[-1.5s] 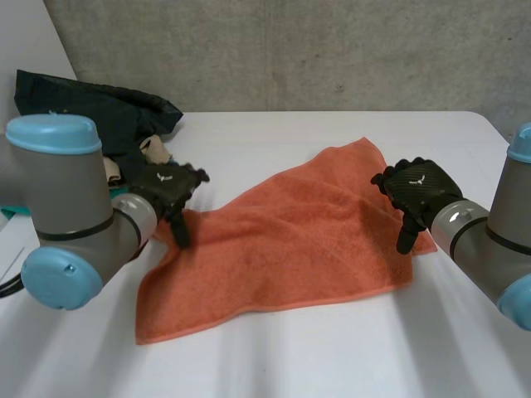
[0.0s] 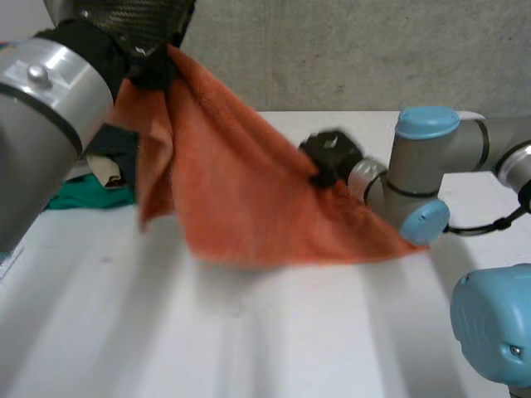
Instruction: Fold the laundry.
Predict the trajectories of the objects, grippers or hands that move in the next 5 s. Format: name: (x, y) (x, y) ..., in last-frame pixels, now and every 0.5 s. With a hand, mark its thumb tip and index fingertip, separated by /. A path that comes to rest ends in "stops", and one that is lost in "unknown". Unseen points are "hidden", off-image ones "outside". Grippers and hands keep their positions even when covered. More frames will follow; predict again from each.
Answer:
orange towel: (245, 182) (265, 205) (285, 225) (296, 225) (293, 164) (279, 83) (299, 203) (302, 195) (306, 172) (304, 185) (309, 81)
left robot hand: (159, 85)/(174, 58) (169, 170)/(187, 130) (173, 232)/(194, 181) (161, 204)/(182, 161) (161, 156)/(175, 135) (149, 112)/(158, 94) (155, 221)/(167, 189) (134, 191)/(148, 149) (117, 129)/(127, 102) (138, 108)/(147, 90) (137, 71)/(145, 54)
right robot hand: (319, 184)/(309, 166) (352, 210)/(334, 169) (390, 231)/(361, 173) (434, 220)/(392, 176) (429, 136)/(420, 123) (453, 101)/(447, 87) (439, 219)/(428, 194) (479, 203)/(468, 166) (520, 135)/(515, 115) (498, 112)/(490, 99) (492, 64)/(484, 50)

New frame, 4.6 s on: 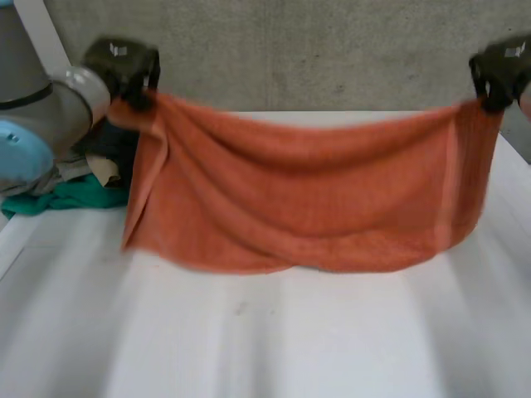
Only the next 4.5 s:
orange towel: (303, 189) (311, 54) (295, 182) (295, 180) (303, 191) (297, 216) (297, 215) (302, 218) (316, 228) (329, 238)
left robot hand: (144, 106)/(153, 90) (135, 62)/(144, 46) (155, 222)/(170, 191) (134, 240)/(144, 205) (118, 218)/(127, 192) (122, 267)/(145, 237) (129, 280)/(151, 248) (136, 261)/(149, 237) (140, 239)/(152, 218) (144, 217)/(155, 199)
right robot hand: (490, 109)/(481, 98) (493, 53)/(485, 38) (458, 217)/(451, 207) (467, 212)/(460, 203) (509, 213)/(501, 204) (502, 227)/(493, 218) (496, 228)/(488, 219) (497, 230)/(488, 220) (509, 223)/(500, 213) (522, 217)/(511, 206)

